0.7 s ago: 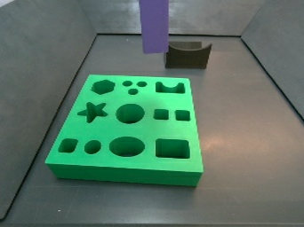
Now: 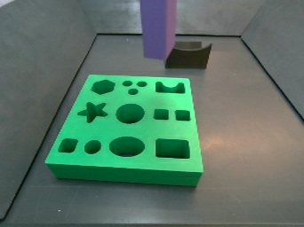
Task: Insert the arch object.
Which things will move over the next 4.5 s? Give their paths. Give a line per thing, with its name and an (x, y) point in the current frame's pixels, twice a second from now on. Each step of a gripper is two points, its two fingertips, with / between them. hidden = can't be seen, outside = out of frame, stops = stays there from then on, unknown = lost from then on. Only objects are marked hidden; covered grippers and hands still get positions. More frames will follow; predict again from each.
purple arch block: (158, 13) (171, 19) (181, 25) (180, 33) (178, 45) (177, 47) (177, 50) (170, 61) (165, 70) (162, 75)
green shape-sorter board: (130, 129) (130, 129) (130, 129) (130, 129) (130, 129) (130, 129) (130, 129) (126, 129) (122, 130) (121, 131)
gripper: outside outside outside (186, 12)/(179, 5) (178, 32)/(178, 23) (175, 41)/(176, 32) (176, 40)/(177, 31) (169, 53)/(169, 44) (163, 65)/(163, 55) (162, 66)/(162, 57)

